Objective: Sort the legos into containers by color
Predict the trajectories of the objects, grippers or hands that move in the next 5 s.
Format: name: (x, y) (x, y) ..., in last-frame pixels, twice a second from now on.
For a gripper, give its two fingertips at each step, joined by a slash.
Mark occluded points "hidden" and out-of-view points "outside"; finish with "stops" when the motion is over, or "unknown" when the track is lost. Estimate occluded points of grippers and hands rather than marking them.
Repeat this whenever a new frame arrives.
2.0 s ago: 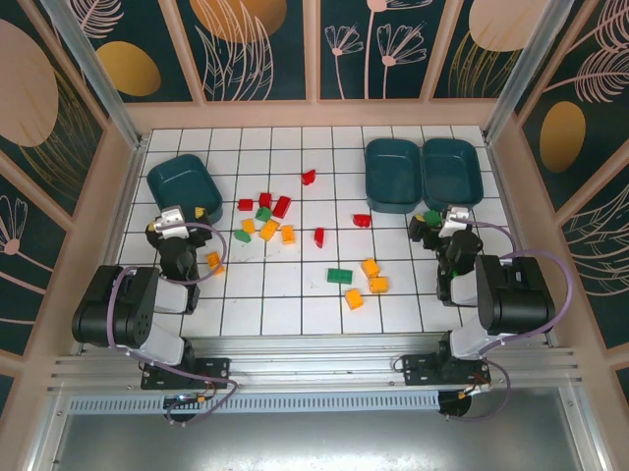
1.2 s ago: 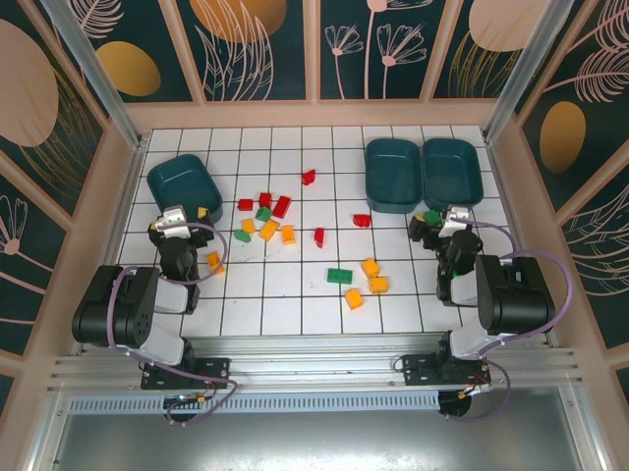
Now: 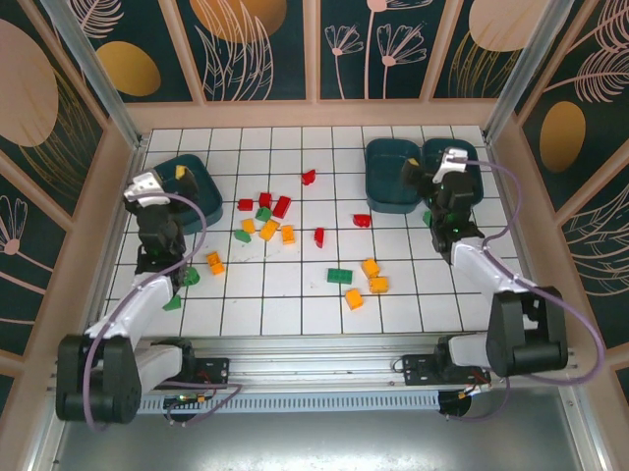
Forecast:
teal plastic bin: (185, 192) (185, 192) (185, 193) (184, 194) (182, 192) (195, 177) (214, 173) (235, 173) (255, 173) (251, 173) (241, 174)
teal plastic bin: (393, 176) (393, 176) (393, 176) (392, 175) (383, 166) (357, 138) (343, 144) (333, 159) (323, 174) (329, 176) (333, 175)
teal plastic bin: (452, 175) (452, 175) (452, 175) (451, 175) (440, 170) (411, 145) (398, 150) (389, 162) (380, 173) (386, 173) (389, 171)
red curved lego brick: (309, 177) (309, 177) (309, 177) (309, 177) (309, 177) (309, 177) (303, 182) (296, 189) (288, 196) stops
red square lego brick: (245, 204) (245, 204) (245, 204) (245, 204) (245, 204) (245, 204) (245, 208) (246, 213) (247, 218) stops
red square lego brick: (264, 199) (264, 199) (264, 199) (264, 199) (264, 199) (264, 199) (268, 204) (273, 210) (278, 216) stops
long red lego brick: (281, 206) (281, 206) (281, 206) (281, 206) (281, 206) (281, 206) (284, 210) (288, 214) (291, 219) stops
robot's left gripper: (141, 184)/(177, 169) (160, 183)/(182, 165) (195, 192)/(216, 180) (203, 196)/(218, 189) (207, 197)/(209, 196) (216, 178)/(218, 177) (245, 162)/(247, 162) (274, 174)/(276, 174) (283, 185)/(285, 185) (280, 181)/(283, 181) (262, 186)/(271, 185)
robot's right gripper: (415, 162)/(450, 167) (440, 146)/(467, 160) (417, 167)/(439, 173) (415, 173)/(425, 175) (411, 169)/(415, 170) (387, 139)/(390, 140) (354, 141)/(357, 142) (340, 158)/(344, 158) (346, 174)/(350, 175) (359, 171)/(363, 172) (360, 170)/(365, 170)

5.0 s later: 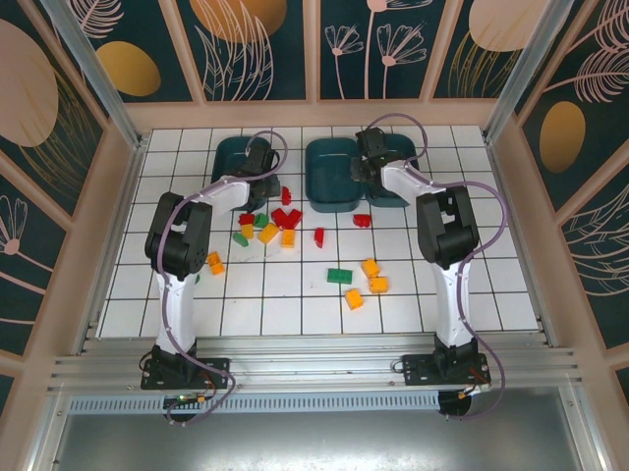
teal plastic bin: (241, 174) (241, 174) (241, 174) (241, 174) (241, 174) (241, 174) (241, 174) (244, 174) (248, 175) (260, 175) (269, 174)
robot's left gripper: (262, 186)/(271, 185) (264, 179)/(280, 179) (281, 188)/(293, 187) (281, 191)/(292, 190) (281, 195)/(294, 194) (287, 193)/(291, 193) (263, 152)/(267, 152) (240, 176)/(269, 171) (270, 185)/(289, 183) (294, 176)/(312, 175) (305, 176)/(322, 177)
robot's right gripper: (359, 169)/(365, 170) (359, 161)/(372, 162) (378, 178)/(391, 180) (397, 188)/(410, 192) (399, 189)/(413, 192) (412, 191)/(425, 196) (431, 197)/(443, 204) (436, 200)/(450, 209) (438, 202)/(451, 211) (429, 209)/(441, 218) (425, 205)/(437, 215)

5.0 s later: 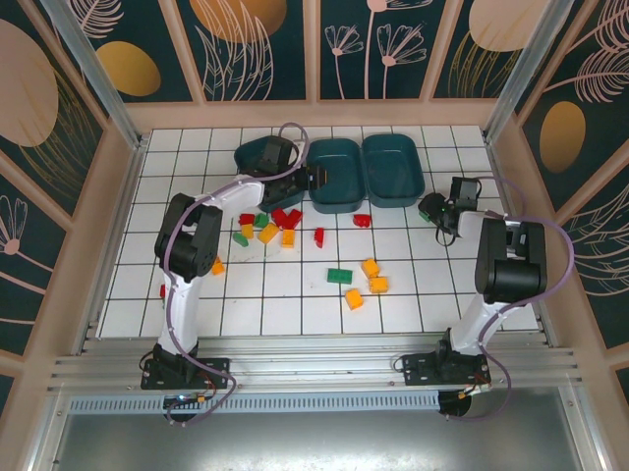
green square lego brick: (428, 214) (426, 213) (426, 214) hidden hidden hidden hidden (328, 193) stops
robot's left gripper: (305, 176)/(322, 177) (297, 163)/(319, 164) (231, 176)/(251, 165) (243, 170)/(258, 164) (250, 169)/(265, 166) (242, 168)/(264, 163) (203, 210)/(230, 194) (197, 234)/(223, 217) (263, 262)/(283, 257) (269, 255)/(288, 252) (267, 254)/(286, 250)
robot's right gripper: (425, 205)/(437, 216) (423, 205)/(436, 215) (422, 206)/(437, 219) (421, 208)/(433, 217) (424, 208)/(434, 216) (432, 200)/(442, 207) (347, 178)/(359, 180) (342, 179)/(363, 182) (363, 254)/(385, 257) (365, 259)/(384, 261) (358, 265)/(378, 266)

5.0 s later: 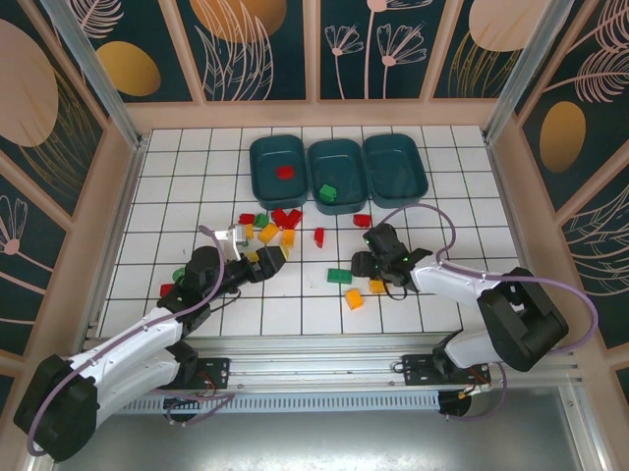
orange stepped lego brick: hidden hidden hidden hidden (215, 263) hidden hidden hidden (401, 167) (404, 180) (408, 183)
robot's left gripper: (267, 254)/(286, 250) (264, 253)/(283, 249) (247, 251)/(267, 241) (246, 250)/(270, 240) (210, 244)/(236, 227) (205, 270)/(227, 256) (217, 262)/(225, 258) (281, 220)/(289, 218) (385, 170)/(392, 170) (387, 175)/(402, 176) (328, 172)/(353, 171)
robot's right gripper: (358, 265)/(378, 266) (364, 257)/(374, 258) (393, 181)/(401, 183) (385, 169)/(398, 172) (335, 233)/(351, 232) (333, 239)/(350, 237) (339, 239)/(356, 238) (385, 215)/(401, 221) (426, 217)/(440, 228) (426, 215)/(441, 227) (377, 224)/(399, 230)

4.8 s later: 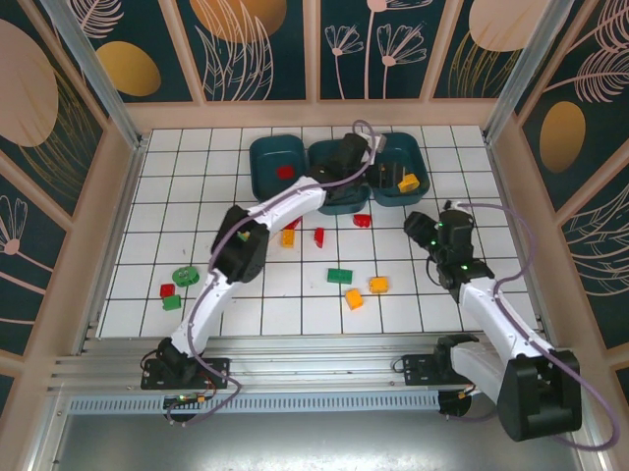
red rounded lego brick: (362, 220) hidden hidden hidden hidden hidden (282, 191) stops
robot's left gripper: (379, 169)/(400, 171) (243, 221)/(268, 211) (214, 255)/(234, 240) (216, 261)/(236, 246) (213, 266)/(234, 249) (218, 268)/(242, 249) (214, 261)/(238, 242) (249, 266)/(274, 254) (263, 262)/(288, 253) (251, 260)/(277, 250) (248, 260)/(275, 250)
robot's right gripper: (412, 218)/(429, 228) (362, 227)/(386, 230) (353, 220)/(375, 222) (355, 221)/(368, 222) (333, 215)/(347, 215) (281, 191)/(300, 187) (292, 199)/(316, 193) (331, 264)/(358, 260) (326, 274)/(357, 274) (330, 275)/(353, 275) (325, 259)/(345, 258)

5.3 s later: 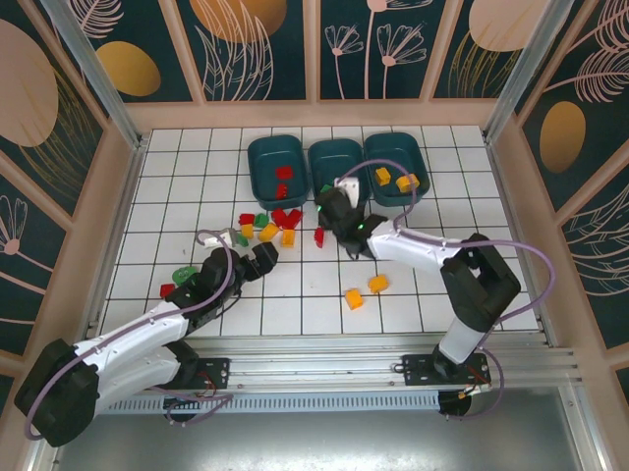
orange square lego brick: (378, 284) (378, 284) (378, 284) hidden hidden hidden hidden (381, 186) (386, 189) stops
robot's left gripper: (245, 258)/(271, 247) (245, 261)/(271, 249) (238, 255)/(265, 243) (268, 263)/(290, 258) (277, 259)/(298, 256) (280, 254)/(301, 250) (245, 246)/(269, 235) (250, 256)/(277, 249) (206, 255)/(232, 237) (217, 262)/(242, 245) (216, 261)/(240, 243)
robot's right gripper: (329, 209)/(350, 210) (327, 172)/(353, 172) (347, 197)/(375, 199) (366, 277)/(394, 280) (374, 280)/(395, 282) (383, 273)/(397, 276) (404, 179)/(416, 185) (395, 158)/(419, 167) (334, 254)/(363, 252) (335, 299)/(358, 294) (346, 270)/(358, 268)

